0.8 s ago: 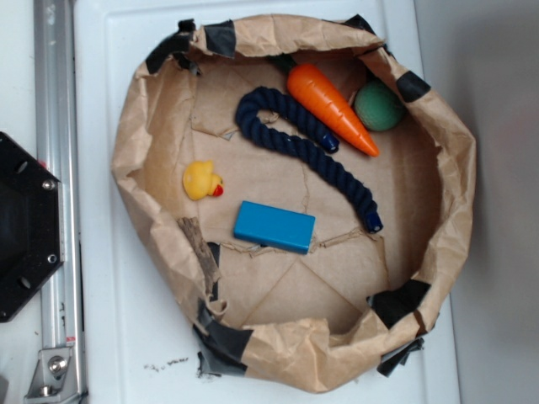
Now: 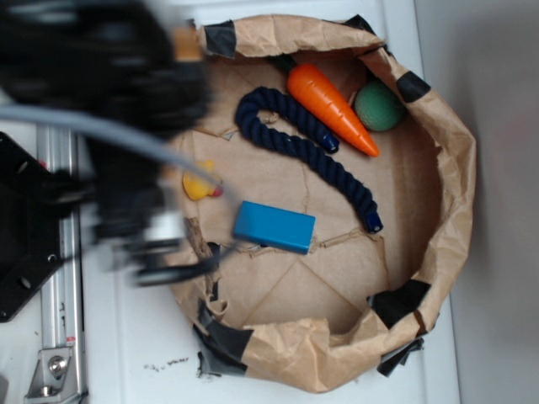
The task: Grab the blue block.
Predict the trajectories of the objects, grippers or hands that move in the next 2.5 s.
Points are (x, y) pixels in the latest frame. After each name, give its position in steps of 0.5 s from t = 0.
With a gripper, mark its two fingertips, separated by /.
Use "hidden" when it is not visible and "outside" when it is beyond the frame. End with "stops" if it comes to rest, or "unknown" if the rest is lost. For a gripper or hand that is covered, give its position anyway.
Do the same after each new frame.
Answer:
blue block: (275, 227) (275, 227) (275, 227) (275, 214) (263, 213) (279, 137)
black robot gripper: (139, 248)/(139, 164) (189, 252)/(195, 174) (239, 255)/(251, 183) (273, 237)/(280, 193) (263, 236)/(268, 191) (284, 166)/(286, 112)

